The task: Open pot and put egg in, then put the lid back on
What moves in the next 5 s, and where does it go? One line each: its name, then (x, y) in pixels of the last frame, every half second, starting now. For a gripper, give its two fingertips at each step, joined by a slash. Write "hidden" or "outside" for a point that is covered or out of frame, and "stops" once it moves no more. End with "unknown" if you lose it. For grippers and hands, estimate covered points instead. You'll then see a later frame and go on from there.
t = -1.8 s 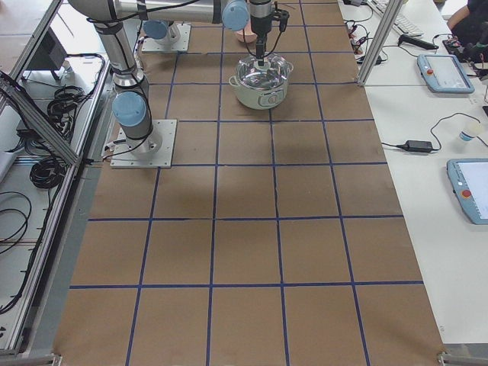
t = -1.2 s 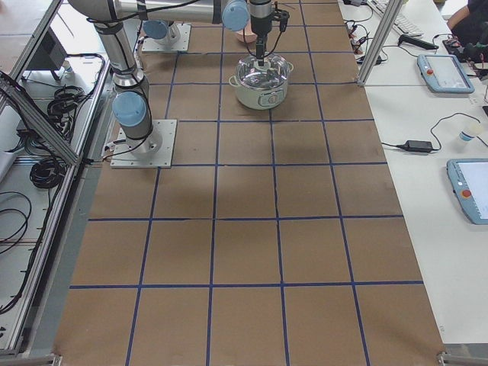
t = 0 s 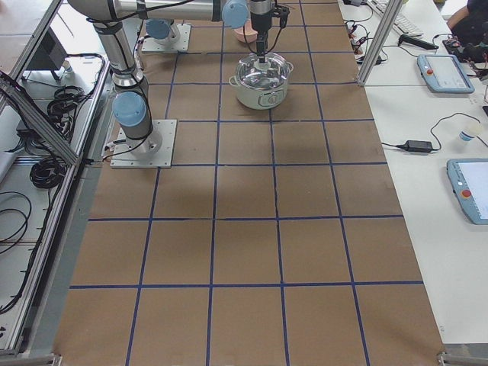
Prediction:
glass pot lid: (262, 70) (262, 70) (262, 70) (262, 70) (262, 70) (264, 69) (269, 72) (276, 79) (284, 86) (283, 93) (282, 99)
right gripper: (262, 63)/(262, 59) (261, 62)/(261, 57) (260, 60)/(260, 56) (260, 62)/(260, 57) (259, 66)/(259, 61) (261, 66)/(261, 62) (266, 68)/(266, 64) (273, 75)/(273, 71) (280, 82)/(280, 77) (280, 88)/(280, 83) (280, 94)/(280, 90)

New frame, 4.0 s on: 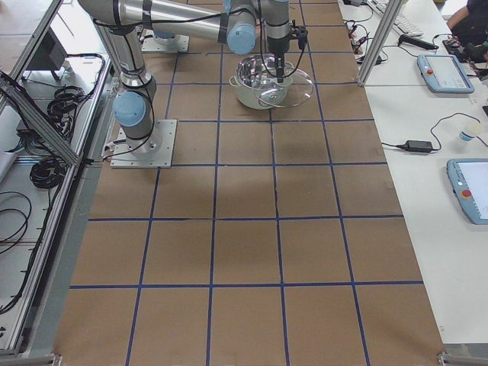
glass pot lid: (284, 86) (283, 92) (282, 99) (282, 102) stops
right gripper: (280, 82)/(280, 77) (280, 88)/(280, 83) (280, 94)/(280, 89) (280, 97)/(280, 93) stops

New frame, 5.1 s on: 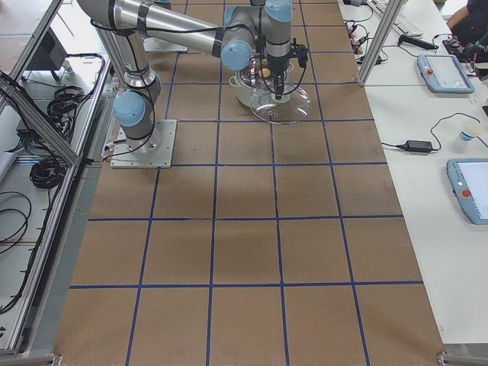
glass pot lid: (281, 103) (274, 83) (268, 66) (266, 67) (263, 68) stops
right gripper: (278, 99)/(278, 95) (272, 80)/(272, 75) (265, 62)/(265, 57) (263, 63)/(263, 59) (260, 64)/(260, 60) (260, 65)/(260, 61) (259, 66)/(259, 61) (260, 66)/(260, 61) (269, 64)/(268, 59) (277, 61)/(276, 56) (277, 63)/(276, 57)

